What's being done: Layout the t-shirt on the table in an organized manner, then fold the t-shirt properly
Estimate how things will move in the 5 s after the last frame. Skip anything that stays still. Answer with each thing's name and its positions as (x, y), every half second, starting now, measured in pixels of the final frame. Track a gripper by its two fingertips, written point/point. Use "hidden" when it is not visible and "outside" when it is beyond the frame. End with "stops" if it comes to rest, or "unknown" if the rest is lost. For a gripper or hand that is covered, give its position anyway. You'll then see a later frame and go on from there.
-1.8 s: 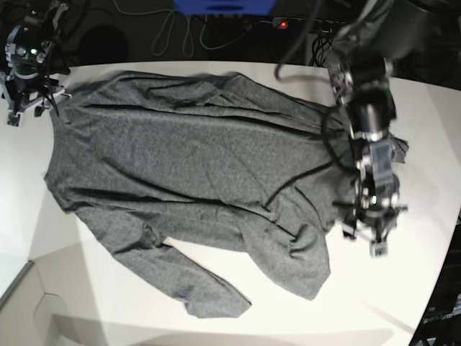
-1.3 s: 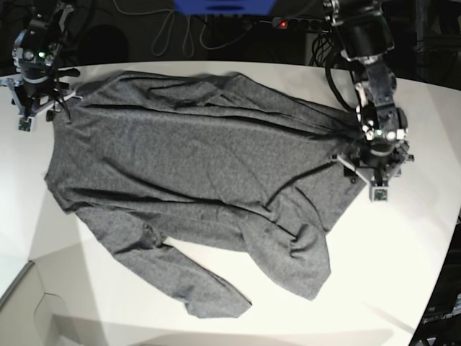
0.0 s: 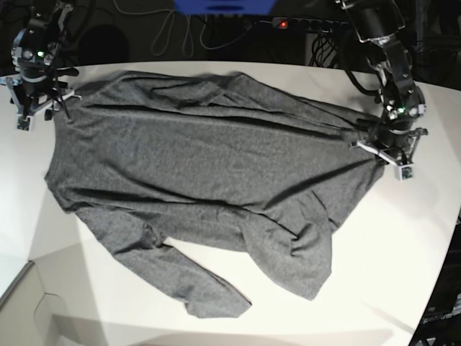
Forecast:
grey long-sleeved t-shirt: (214, 176) (218, 176) (228, 172) (228, 172) (228, 172) (222, 170) (218, 168) (218, 168) (218, 168) (219, 165) (220, 162)
robot's left gripper: (377, 163)/(376, 163) (392, 180)/(391, 181) (403, 158)/(402, 158) (402, 143)/(391, 146) (413, 157)/(399, 161) (400, 141)/(386, 145) (393, 138)/(378, 140) (366, 221)/(349, 222) (349, 227)/(335, 228) (377, 183)/(363, 184) (401, 187)/(386, 190)
robot's right gripper: (50, 115)/(35, 112) (50, 115)/(35, 112) (51, 115)/(36, 112) (60, 112)/(41, 109) (110, 103)/(87, 102) (80, 104)/(58, 101) (74, 110)/(52, 107) (59, 154)/(36, 151) (83, 172)/(61, 172) (89, 169)/(67, 169) (89, 167)/(67, 167)

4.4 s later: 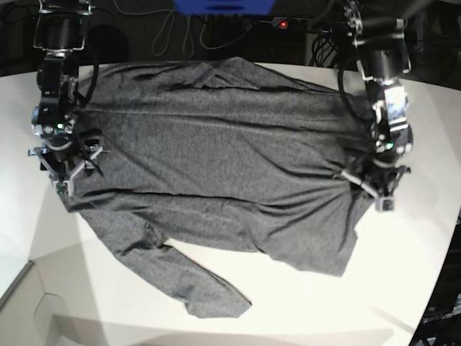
grey long-sleeved t-shirt: (219, 166) (220, 162) (220, 162) (221, 160) (222, 159) (222, 159) (222, 159) (224, 160) (221, 158) (225, 163) (233, 169)
robot's left gripper: (365, 195)/(351, 195) (398, 176)/(384, 178) (387, 236)/(373, 240) (384, 195)/(371, 199) (406, 192)/(391, 195) (411, 211)/(398, 217) (397, 210)/(375, 222) (382, 223)/(381, 223) (326, 193)/(324, 193) (377, 260)/(375, 260) (373, 268)/(362, 269)

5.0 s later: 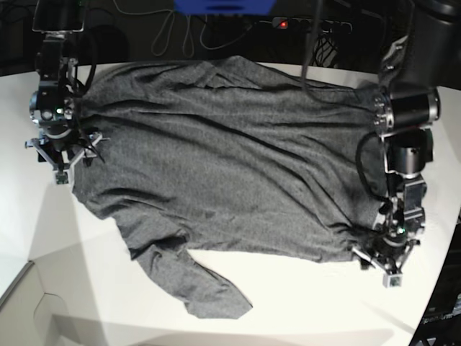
grey long-sleeved t-shirt: (233, 169) (233, 169) (233, 169) (252, 169) (252, 169) (252, 169) (243, 171) (237, 171) stops
robot's left gripper: (373, 268)/(362, 269) (379, 238)/(339, 236) (380, 189)/(342, 187) (423, 162)/(386, 167) (420, 201)/(380, 207) (419, 207)/(379, 215) (416, 204)/(377, 212) (408, 214)/(369, 223) (410, 193)/(369, 201) (438, 149)/(398, 160) (437, 151)/(397, 164)
robot's right gripper: (88, 162)/(65, 163) (88, 161)/(66, 163) (88, 163)/(65, 164) (88, 167)/(65, 168) (114, 210)/(90, 214) (139, 230)/(138, 230) (111, 218)/(110, 218) (74, 228)/(73, 228) (168, 269)/(149, 275) (166, 260)/(147, 263) (162, 252)/(160, 252)

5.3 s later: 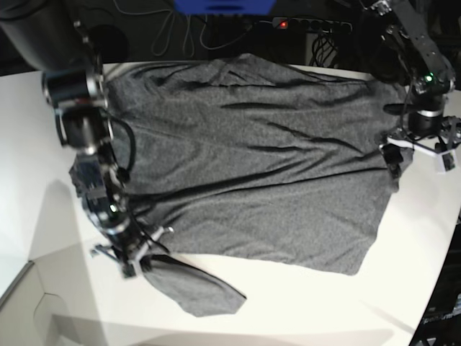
grey long-sleeved t-shirt: (238, 170) (241, 165) (244, 160) (246, 156) stops
robot's left gripper: (434, 164)/(392, 176) (413, 186)/(372, 198) (319, 259)/(270, 261) (213, 251)/(173, 243) (210, 232)/(171, 217) (198, 224)/(172, 211) (201, 236)/(201, 236) (289, 244)/(285, 244) (341, 204)/(331, 208) (346, 198)/(335, 202) (334, 216)/(323, 219)
robot's right gripper: (150, 269)/(149, 269) (122, 243)/(121, 244) (132, 179)/(130, 179) (139, 156)/(137, 156) (140, 153)/(138, 153) (140, 153)/(138, 153) (138, 153)/(137, 153) (142, 163)/(118, 169) (179, 221)/(156, 229) (205, 212)/(195, 217) (226, 194)/(221, 197)

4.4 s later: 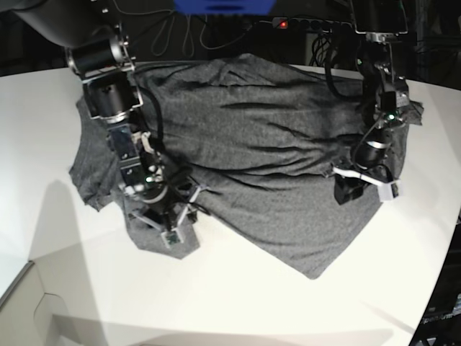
robot's left gripper: (347, 198)/(336, 201) (342, 209)/(332, 212) (276, 237)/(262, 240) (240, 229)/(211, 232) (219, 223)/(217, 223) (214, 283)/(212, 282) (193, 199)/(185, 187) (223, 245)/(202, 234) (232, 231)/(213, 223) (222, 236)/(202, 230) (219, 229)/(199, 223)
robot's right gripper: (194, 217)/(177, 223) (221, 196)/(217, 199) (222, 189)/(218, 192) (169, 187)/(158, 192) (160, 180)/(148, 185) (152, 171)/(141, 176) (122, 176)/(111, 180) (123, 176)/(111, 179) (124, 176)/(112, 180) (124, 176)/(113, 180) (124, 168)/(113, 171)

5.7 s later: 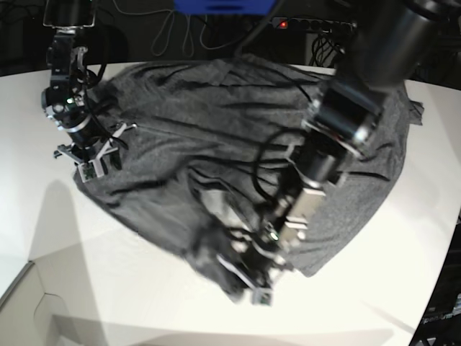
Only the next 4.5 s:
grey long-sleeved t-shirt: (248, 159) (255, 163) (256, 163) (257, 163) (256, 162) (249, 166) stops
robot's left gripper: (228, 283)/(226, 283) (287, 316)/(285, 316) (338, 303)/(315, 307) (351, 225)/(331, 227) (381, 209)/(362, 214) (379, 204)/(359, 208) (345, 263)/(323, 267) (278, 273)/(256, 279) (295, 257)/(273, 261) (344, 251)/(323, 256)
robot's right gripper: (120, 167)/(109, 170) (118, 167)/(107, 170) (118, 163)/(107, 166) (118, 198)/(106, 202) (147, 221)/(143, 222) (99, 224)/(94, 224) (95, 233)/(90, 233) (114, 185)/(109, 186) (119, 173)/(114, 174) (118, 199)/(113, 200)

